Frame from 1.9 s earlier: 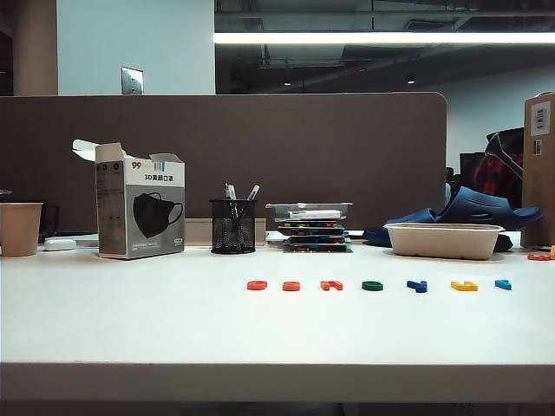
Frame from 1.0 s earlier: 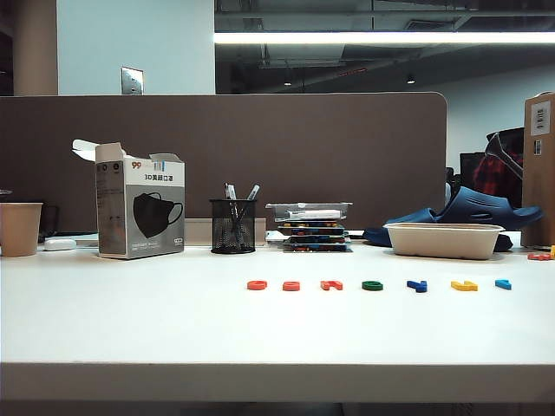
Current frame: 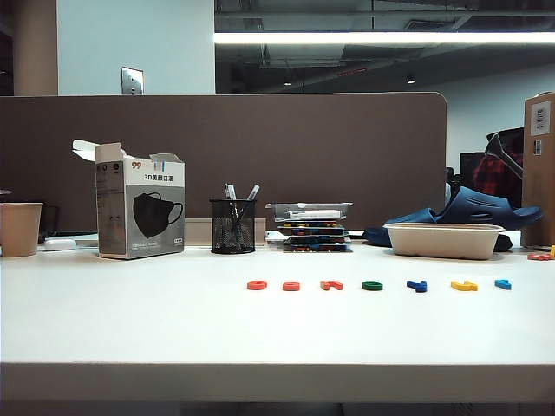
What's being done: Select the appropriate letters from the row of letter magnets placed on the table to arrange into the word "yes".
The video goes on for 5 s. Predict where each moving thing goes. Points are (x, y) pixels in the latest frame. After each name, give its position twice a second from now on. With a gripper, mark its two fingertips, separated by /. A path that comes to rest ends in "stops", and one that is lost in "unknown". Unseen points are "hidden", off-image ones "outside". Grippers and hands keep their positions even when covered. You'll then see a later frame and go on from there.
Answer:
robot's right gripper: outside outside outside outside outside outside outside outside outside (426, 123)/(426, 123) (400, 186)/(411, 190)

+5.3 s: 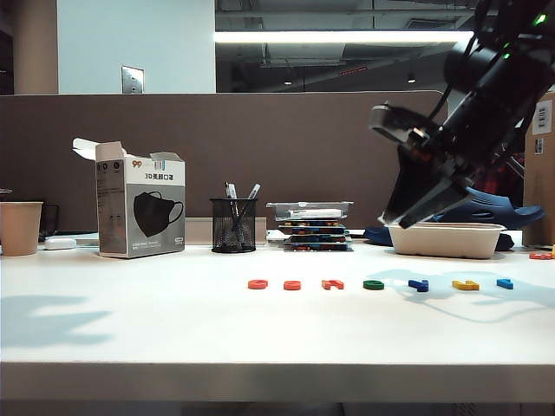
robot's right gripper: (386, 222)/(401, 226) (393, 257)/(408, 259) (401, 279)/(415, 279) (401, 283)/(414, 282) (399, 285)/(412, 284) (402, 287)/(412, 286) (406, 288)/(415, 288) (411, 289)/(417, 289) (416, 290)/(417, 290) (415, 289)/(416, 289) (404, 270)/(405, 270)

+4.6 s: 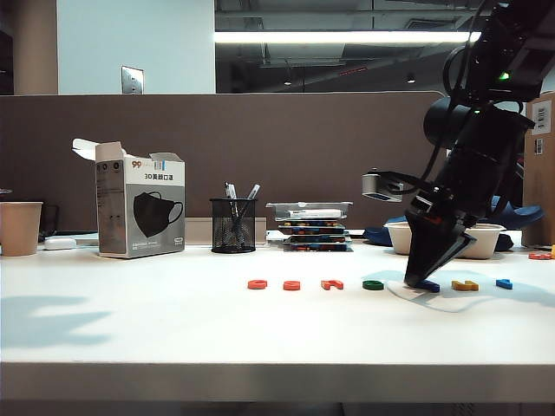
dark blue letter y: (427, 286) (418, 274) (398, 258) (365, 226) (311, 229) (304, 281) (304, 307) stops
robot's right gripper: (414, 287)/(415, 287) (403, 269)/(404, 269) (386, 262)/(387, 263) (353, 221)/(355, 221) (304, 223)/(306, 224) (288, 287)/(290, 288) (292, 300)/(295, 301) (283, 300)/(294, 301) (276, 290)/(291, 292) (272, 248)/(286, 250) (306, 198)/(329, 200)

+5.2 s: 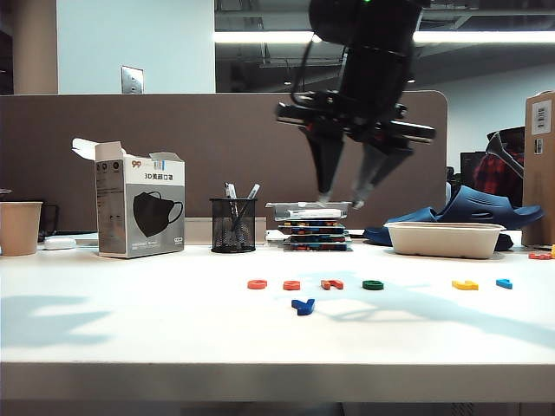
green letter e: (373, 285) (373, 285) (373, 285) (373, 285) (373, 285) (373, 285) (373, 285) (375, 285) (376, 285) (376, 269) (367, 241)
robot's right gripper: (324, 203)/(353, 205) (349, 216)/(386, 218) (354, 264)/(391, 264) (359, 274)/(395, 274) (355, 285)/(391, 285) (358, 285)/(391, 286) (362, 286)/(388, 286) (364, 286)/(386, 286) (368, 286)/(382, 286) (369, 283)/(382, 283) (384, 246)/(399, 247)

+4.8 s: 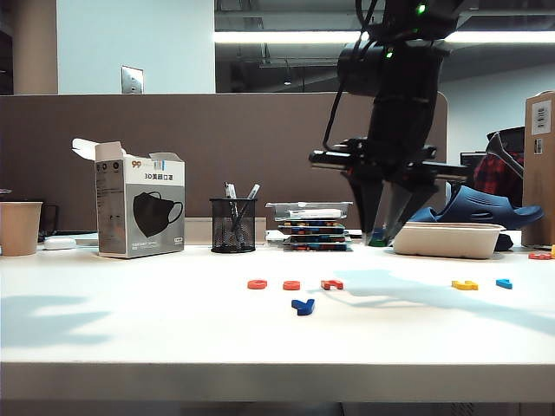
green letter e: (376, 242) (350, 239) (344, 274) (344, 294) (344, 306) stops
robot's right gripper: (368, 244)/(382, 245) (341, 238)/(357, 239) (330, 272)/(348, 273) (345, 310)/(363, 310) (332, 304)/(350, 305) (331, 304)/(354, 306) (327, 304)/(358, 306) (321, 292)/(353, 294) (306, 245)/(335, 248) (278, 209)/(317, 218) (255, 230)/(292, 240)

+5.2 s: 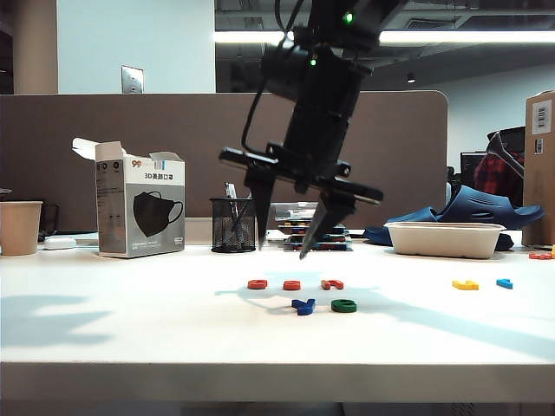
robot's right gripper: (261, 246)/(298, 255) (266, 254)/(302, 262) (274, 267)/(309, 273) (273, 273)/(308, 279) (275, 280)/(306, 285) (276, 283)/(306, 287) (279, 284)/(301, 287) (284, 284)/(301, 286) (287, 284)/(297, 286) (285, 283)/(295, 285) (286, 273)/(297, 275)

